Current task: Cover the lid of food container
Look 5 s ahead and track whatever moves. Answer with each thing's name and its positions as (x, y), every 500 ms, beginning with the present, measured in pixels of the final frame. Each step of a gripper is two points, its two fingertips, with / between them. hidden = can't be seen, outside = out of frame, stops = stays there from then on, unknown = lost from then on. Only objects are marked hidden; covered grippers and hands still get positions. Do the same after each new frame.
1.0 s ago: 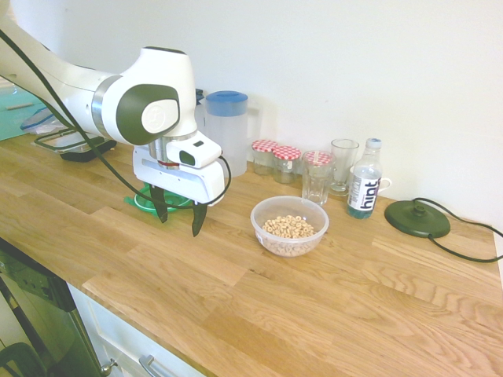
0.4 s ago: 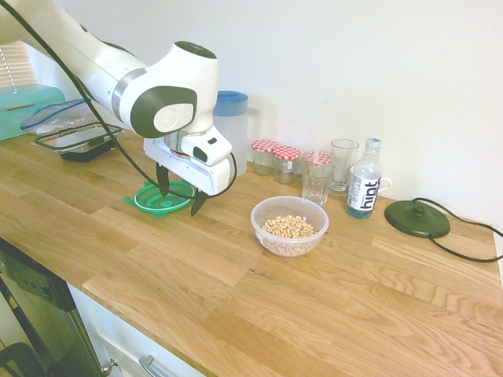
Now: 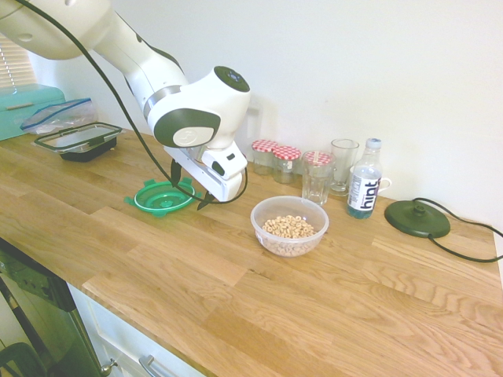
green plastic lid: (163, 198) (163, 198) (162, 197) (161, 197) (161, 197) (157, 195) (147, 179) (182, 140) (248, 138) (302, 156) (332, 165)
gripper: (200, 208)/(178, 186) (191, 208)/(172, 186) (181, 207)/(166, 182) (180, 209)/(167, 186) (179, 212)/(170, 197) (176, 214)/(173, 209) (167, 200)/(166, 200) (190, 134)/(189, 133) (270, 119)/(268, 119) (318, 124)/(317, 125) (327, 129)/(326, 131)

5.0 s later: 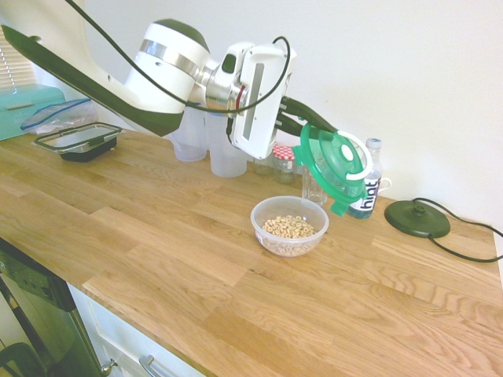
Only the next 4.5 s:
green plastic lid: (332, 165) (319, 184) (302, 192) (297, 193) (292, 194) (290, 202) (288, 205) (284, 205) (282, 208) (281, 212)
gripper: (327, 129)/(326, 131) (307, 152)/(307, 154) (291, 160)/(291, 161) (280, 167)/(280, 168) (278, 163)/(278, 165) (278, 172)/(278, 173) (276, 174)/(276, 175) (273, 176)/(272, 182) (271, 164)/(262, 179) (244, 149)/(219, 160)

